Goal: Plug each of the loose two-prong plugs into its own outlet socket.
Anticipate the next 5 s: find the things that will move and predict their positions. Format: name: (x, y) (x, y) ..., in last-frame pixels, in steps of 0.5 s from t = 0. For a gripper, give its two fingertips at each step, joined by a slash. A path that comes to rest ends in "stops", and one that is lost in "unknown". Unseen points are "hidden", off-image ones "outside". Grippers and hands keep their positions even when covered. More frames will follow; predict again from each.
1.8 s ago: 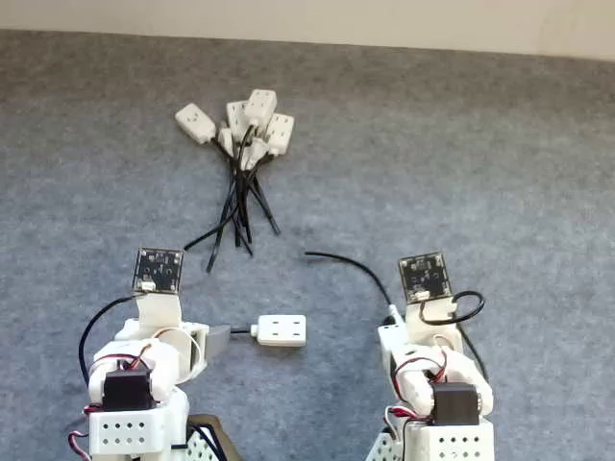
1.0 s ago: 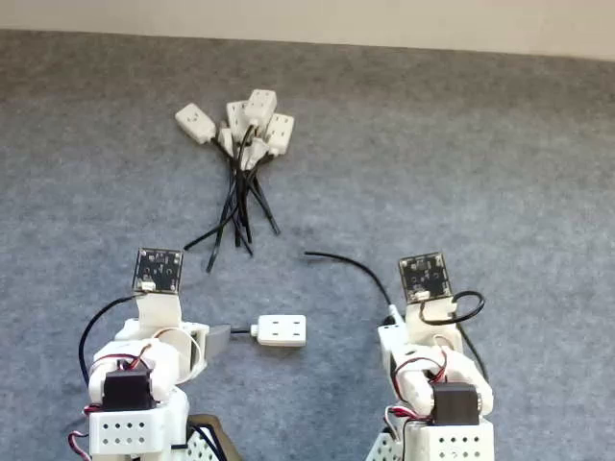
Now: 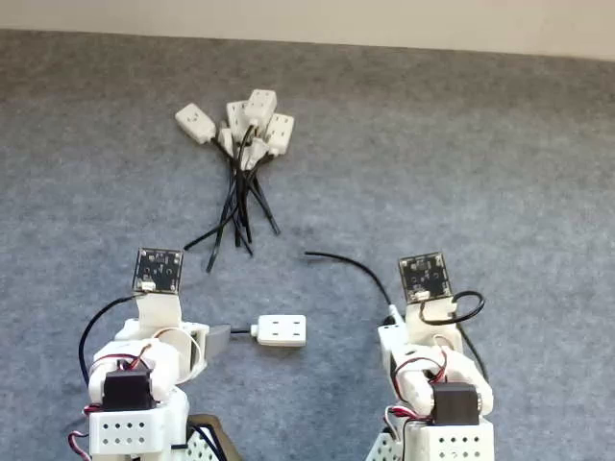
white two-prong plug with black cord: (395, 315) (395, 315) (395, 315) (395, 315) (395, 315) (396, 315) (396, 315) (396, 315) (397, 311) (399, 303) (400, 296)
left gripper: (161, 325)/(230, 327) (161, 325)/(230, 327) (161, 325)/(230, 327) (161, 325)/(230, 327) (161, 325)/(230, 327) (161, 325)/(230, 327) (161, 325)/(230, 327) (161, 325)/(230, 327) (161, 325)/(230, 327) (161, 325)/(230, 327) (135, 294)/(205, 294)
right gripper: (388, 319)/(402, 316) (388, 319)/(402, 316) (388, 319)/(402, 316) (388, 319)/(402, 316) (389, 319)/(402, 316) (389, 319)/(402, 316) (389, 319)/(403, 316) (389, 319)/(403, 316) (390, 314)/(404, 311) (391, 306)/(406, 303) (393, 303)/(407, 299)

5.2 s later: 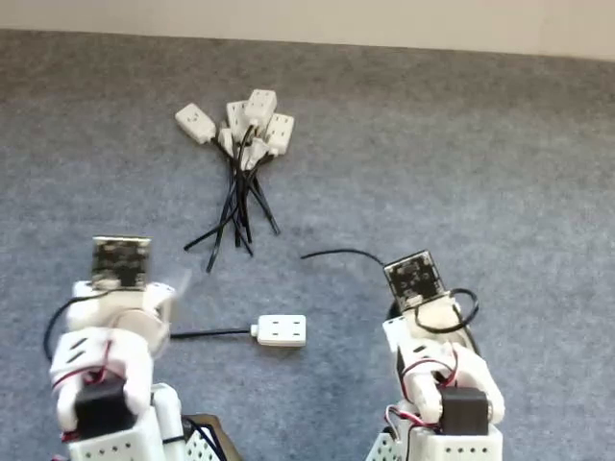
white two-prong plug with black cord: (400, 293) (438, 284) (397, 291) (384, 304) (390, 309) (390, 309) (390, 309) (390, 309) (389, 310) (389, 313) (390, 317)
left gripper: (117, 273)/(188, 271) (97, 275)/(178, 278) (144, 283)/(210, 304) (145, 302)/(206, 330) (140, 306)/(197, 335) (156, 284)/(223, 302) (175, 284)/(242, 306) (174, 279)/(240, 298) stops
right gripper: (394, 303)/(407, 299) (430, 297)/(445, 293) (393, 304)/(406, 299) (382, 314)/(394, 307) (387, 319)/(400, 312) (387, 318)/(400, 312) (387, 318)/(400, 312) (386, 319)/(399, 313) (386, 322)/(398, 313) (387, 326)/(397, 316) (389, 330)/(399, 319)

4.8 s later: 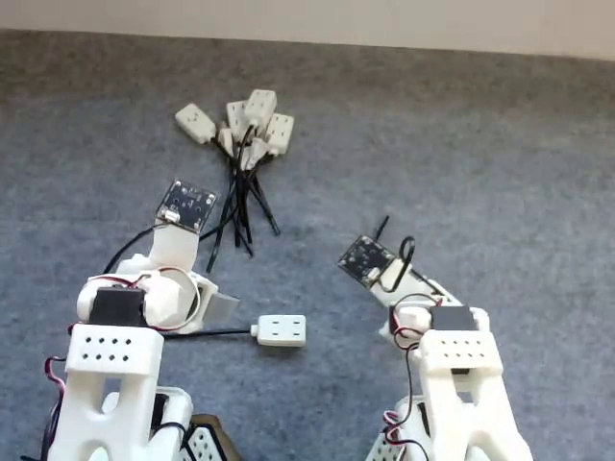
white two-prong plug with black cord: (391, 316) (389, 319) (389, 321) (380, 327) (372, 332) (367, 320) (351, 260) (315, 226) (271, 233) (259, 257) (290, 272)
left gripper: (176, 280)/(240, 302) (176, 280)/(240, 302) (176, 280)/(240, 302) (176, 280)/(240, 302) (176, 280)/(240, 302) (175, 277)/(241, 299) (172, 260)/(243, 286) (172, 249)/(263, 299) (182, 239)/(273, 303) (189, 242)/(269, 289) (188, 246)/(269, 278)
right gripper: (390, 327)/(400, 317) (387, 333)/(397, 323) (386, 332)/(398, 321) (377, 340)/(388, 329) (370, 347)/(380, 336) (365, 331)/(376, 322) (343, 260)/(357, 254) (303, 223)/(319, 215) (257, 233)/(273, 222) (248, 261)/(264, 251) (280, 279)/(296, 269)

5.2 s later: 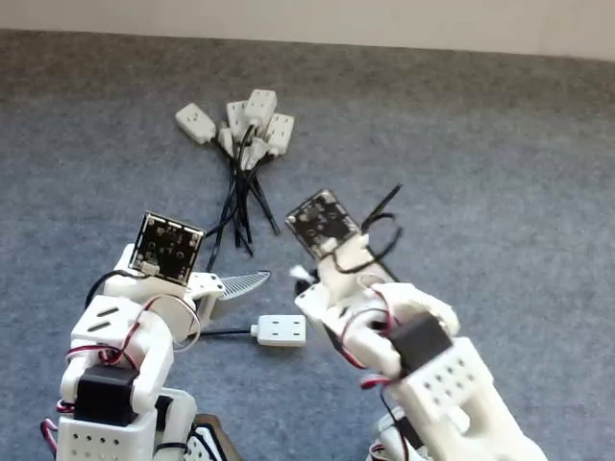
white two-prong plug with black cord: (309, 275) (315, 302) (308, 319) (303, 310) (308, 310) (308, 312) (307, 319) (307, 326) (308, 326) stops
white outlet socket with black cord: (276, 330) (276, 330) (276, 330) (276, 330) (276, 330) (276, 331) (278, 337) (280, 341) (285, 342) (286, 345) (284, 348)
left gripper: (187, 245)/(271, 274) (129, 237)/(227, 236) (129, 235)/(226, 233) (129, 235)/(226, 233) (129, 235)/(226, 233) (129, 235)/(226, 233) (129, 235)/(226, 233) (129, 235)/(226, 233) (129, 235)/(226, 233) (129, 235)/(226, 233) (126, 238)/(223, 248)
right gripper: (298, 283)/(313, 273) (310, 307)/(321, 299) (303, 322)/(315, 316) (296, 313)/(310, 309) (302, 312)/(315, 310) (302, 314)/(315, 312) (301, 322)/(314, 319) (300, 328)/(314, 325) (299, 324)/(317, 321) (307, 308)/(331, 303) (367, 281)/(392, 276)

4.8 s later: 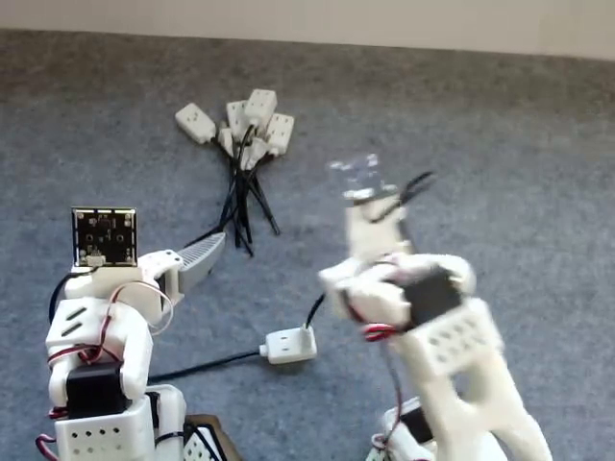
white two-prong plug with black cord: (310, 329) (310, 329) (310, 329) (310, 329) (310, 329) (311, 329) (308, 320) (299, 300) (291, 284) stops
white outlet socket with black cord: (284, 348) (284, 348) (284, 348) (284, 348) (284, 348) (286, 347) (284, 329) (272, 289) (262, 256) stops
left gripper: (129, 235)/(226, 233) (123, 242)/(218, 271) (190, 290)/(234, 340) (240, 310)/(266, 365) (270, 325)/(283, 385) (271, 332)/(279, 381) (236, 317)/(244, 341) (149, 268)/(160, 282) (56, 226)/(69, 231) (34, 197)/(48, 204) (94, 172)/(113, 184)
right gripper: (338, 280)/(365, 274) (411, 281)/(432, 279) (399, 312)/(414, 309) (398, 303)/(409, 300) (398, 298)/(406, 294) stops

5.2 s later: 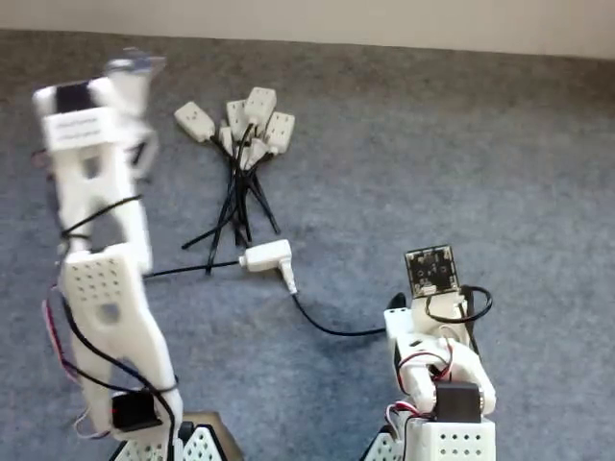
white two-prong plug with black cord: (291, 284) (291, 284) (289, 274) (286, 258) (281, 240) (269, 201) (178, 141) (67, 139) (45, 146) (45, 153) (46, 159)
white outlet socket with black cord: (262, 256) (262, 256) (262, 256) (260, 256) (258, 251) (248, 228) (165, 185) (67, 176) (49, 181) (51, 185) (54, 190)
left gripper: (123, 165)/(145, 181) (216, 215)/(245, 246) (255, 237)/(282, 273) (257, 241)/(277, 275) (255, 239)/(273, 273) (243, 219)/(262, 247) (159, 178)/(184, 200) (55, 174)/(80, 188) (32, 171)/(57, 184) (29, 166)/(55, 178) (26, 161)/(53, 173)

